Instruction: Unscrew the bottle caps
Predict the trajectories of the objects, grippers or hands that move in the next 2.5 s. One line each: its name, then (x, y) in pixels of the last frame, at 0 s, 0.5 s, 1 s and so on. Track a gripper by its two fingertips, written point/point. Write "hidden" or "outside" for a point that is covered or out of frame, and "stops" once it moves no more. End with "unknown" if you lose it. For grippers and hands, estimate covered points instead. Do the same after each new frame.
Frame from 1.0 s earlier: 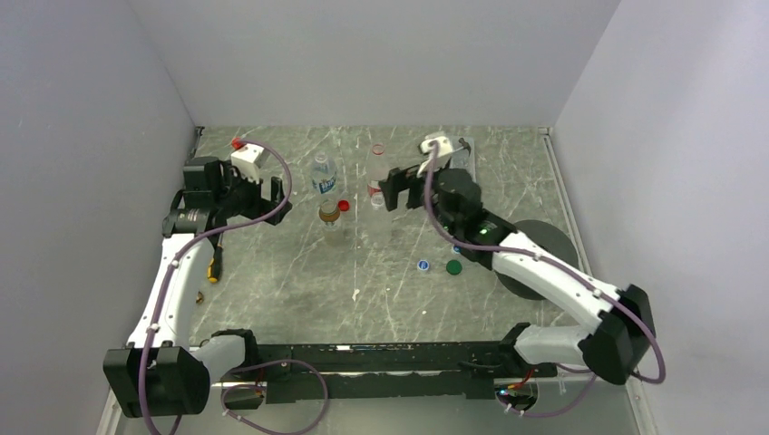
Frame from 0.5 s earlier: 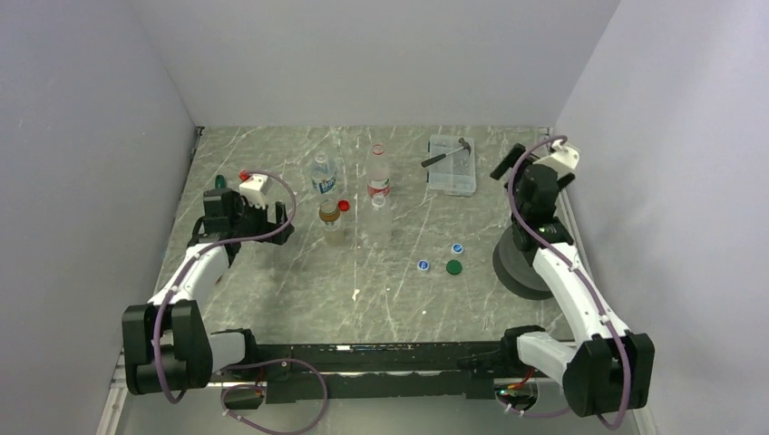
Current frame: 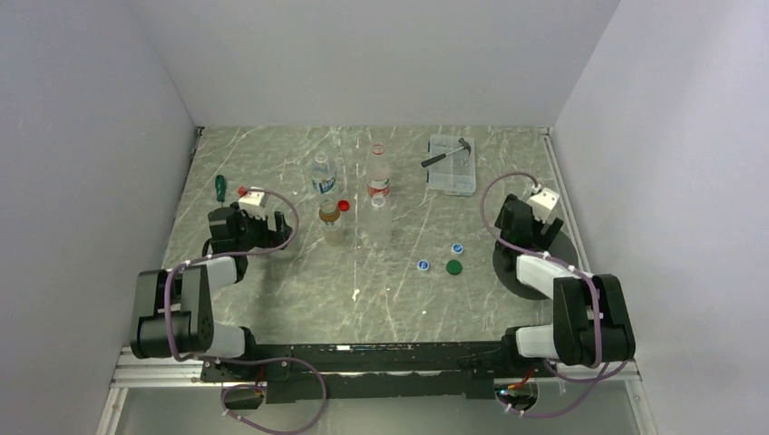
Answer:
robot's right gripper: (516, 215)/(546, 232) (508, 210)/(540, 224) (502, 209)/(534, 220) stops

